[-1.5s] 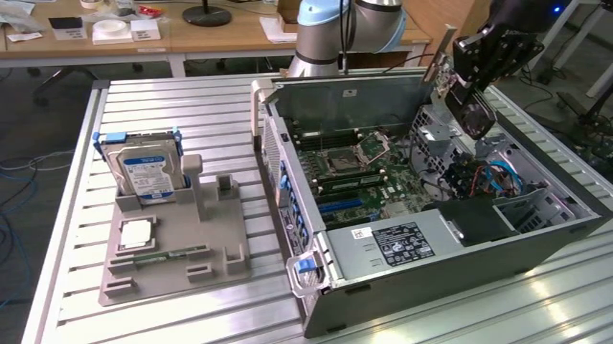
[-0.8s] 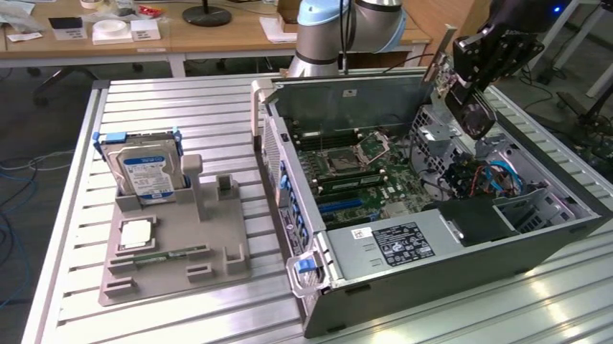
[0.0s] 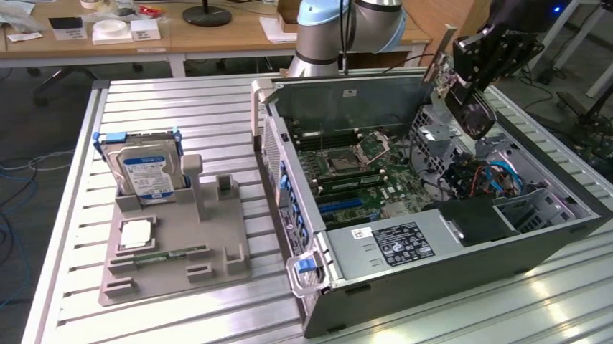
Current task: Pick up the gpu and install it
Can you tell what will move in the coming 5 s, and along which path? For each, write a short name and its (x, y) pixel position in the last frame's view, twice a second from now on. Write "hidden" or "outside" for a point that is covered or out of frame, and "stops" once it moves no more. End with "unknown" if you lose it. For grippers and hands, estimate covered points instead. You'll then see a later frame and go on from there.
graphics card: (462, 96) (461, 95) (460, 95) (458, 95) (457, 95) (455, 95) (453, 95) stops

